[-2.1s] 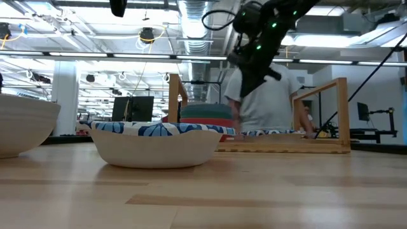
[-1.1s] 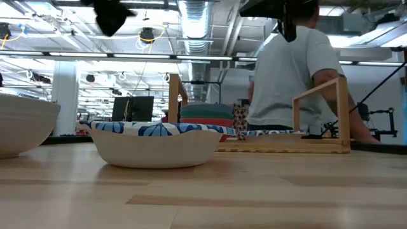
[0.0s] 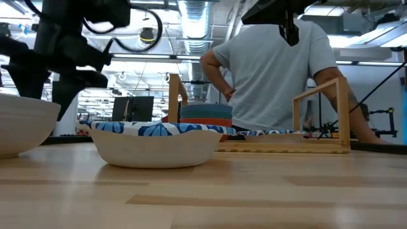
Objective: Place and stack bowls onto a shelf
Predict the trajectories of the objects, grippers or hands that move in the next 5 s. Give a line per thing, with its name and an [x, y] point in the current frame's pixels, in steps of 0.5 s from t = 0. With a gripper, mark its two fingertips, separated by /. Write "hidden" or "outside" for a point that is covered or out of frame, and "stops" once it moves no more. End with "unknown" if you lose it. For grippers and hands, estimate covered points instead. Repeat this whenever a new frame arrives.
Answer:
white bowl: [5, 126] [16, 86] [97, 35] [186, 19] [218, 65] [211, 82] [207, 93] [205, 101] [203, 109] stops
robot's left gripper: [54, 119]/[32, 117] [39, 115]/[38, 115] [126, 9]/[126, 9] [189, 19]/[189, 19] [206, 68]/[206, 68] [197, 85]/[197, 85] [193, 96]/[193, 96] [192, 95]/[194, 95] [205, 75]/[210, 72] [227, 52]/[233, 45] [186, 23]/[189, 13]
robot's right gripper: [243, 20]/[243, 23] [243, 20]/[243, 23] [242, 17]/[242, 20] [240, 12]/[240, 15] [240, 11]/[240, 14] [240, 11]/[240, 14] [240, 11]/[240, 15] [240, 11]/[240, 15] [240, 11]/[240, 15] [240, 11]/[240, 15] [231, 13]/[232, 16]

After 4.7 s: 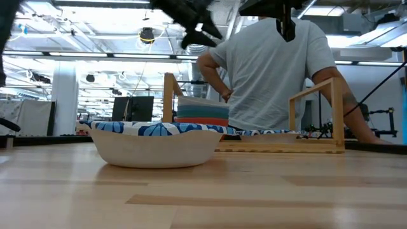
blue-patterned paper bowl: [157, 144] [157, 144] [157, 144] [157, 144] [157, 144] [157, 144] [157, 144] [157, 144] [151, 144] [112, 144] [79, 143]
robot's left gripper: [217, 46]/[222, 39] [165, 1]/outside outside outside outside outside outside outside outside outside outside
robot's right gripper: [240, 11]/[240, 15] [215, 31]/[215, 31] [196, 78]/[196, 78] [190, 95]/[190, 95] [197, 101]/[197, 101] [202, 88]/[202, 89] [247, 62]/[247, 63] [242, 36]/[245, 42] [230, 85]/[246, 102] [211, 127]/[231, 141] [181, 113]/[202, 133]

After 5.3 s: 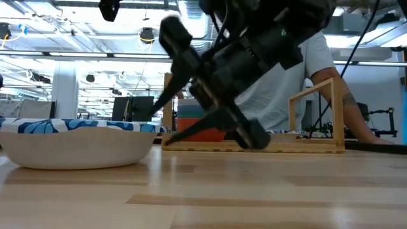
blue-patterned paper bowl: [78, 143] [130, 137] [254, 120] [265, 109] [267, 114] [265, 125] [272, 130] [272, 132] stops
wooden shelf: [253, 114] [253, 114] [253, 114] [253, 114] [259, 114] stops
robot's left gripper: outside outside outside outside outside outside outside outside outside [145, 9]/outside [117, 97]/[117, 94]
robot's right gripper: [151, 117]/[170, 142] [162, 127]/[167, 132] [302, 113]/[302, 114] [291, 110]/[291, 111] [285, 118]/[285, 119] [280, 117]/[284, 122] [276, 111]/[290, 123] [277, 101]/[292, 113] [263, 57]/[266, 61] [255, 25]/[256, 27] [255, 24]/[256, 27]

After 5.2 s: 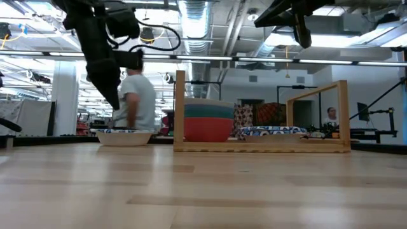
blue-patterned paper bowl: [124, 137] [124, 137] [125, 137] [127, 85] [191, 23] [247, 49] [268, 87] [273, 103] [273, 117] stops
robot's left gripper: [118, 109]/[117, 108] [115, 130]/[111, 132] [115, 141]/[113, 144] [124, 82]/[124, 82] [187, 20]/[187, 20] [246, 48]/[246, 48] [266, 98]/[266, 98] [269, 103]/[269, 104] [271, 92]/[274, 98] [238, 40]/[241, 40] [189, 5]/[189, 5]
robot's right gripper: [255, 24]/[256, 27] [254, 24]/[255, 27] [254, 24]/[256, 27] [250, 11]/[251, 14] outside outside outside outside outside outside [270, 10]/[271, 12]

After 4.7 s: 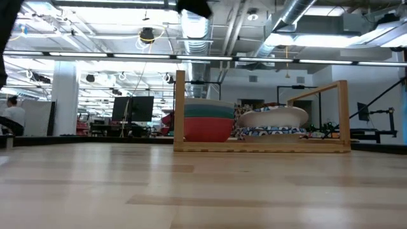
blue-patterned paper bowl: [273, 118] [272, 119] [271, 120] [270, 120] [269, 123] [269, 131] stops
robot's left gripper: [212, 19]/[214, 17] outside outside outside outside [162, 1]/[162, 1] outside [149, 10]/[149, 10] outside outside outside
robot's right gripper: outside [292, 60]/[292, 60] [294, 101]/[294, 101] [290, 112]/[290, 112] [279, 102]/[279, 102] [277, 121]/[277, 121] [264, 59]/[265, 60] [247, 55]/[247, 55] [196, 84]/[196, 84] [187, 95]/[187, 95] [162, 95]/[162, 96]

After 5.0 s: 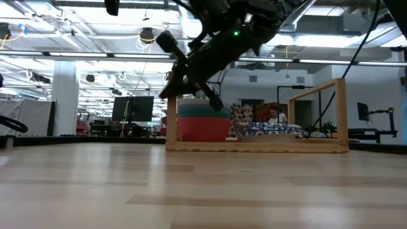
blue-patterned paper bowl: hidden hidden hidden hidden hidden hidden hidden hidden hidden [247, 16] [299, 43]
robot's left gripper: outside outside outside outside outside outside outside outside [45, 57]/[45, 56] [217, 27]/[217, 27] [265, 56]/[265, 56]
robot's right gripper: [162, 95]/[162, 96] [185, 96]/[185, 96] [174, 85]/[175, 85] [191, 93]/[192, 93] [264, 72]/[264, 72] [254, 1]/[254, 3] [255, 10]/[255, 12] [257, 16]/[257, 18] outside outside outside

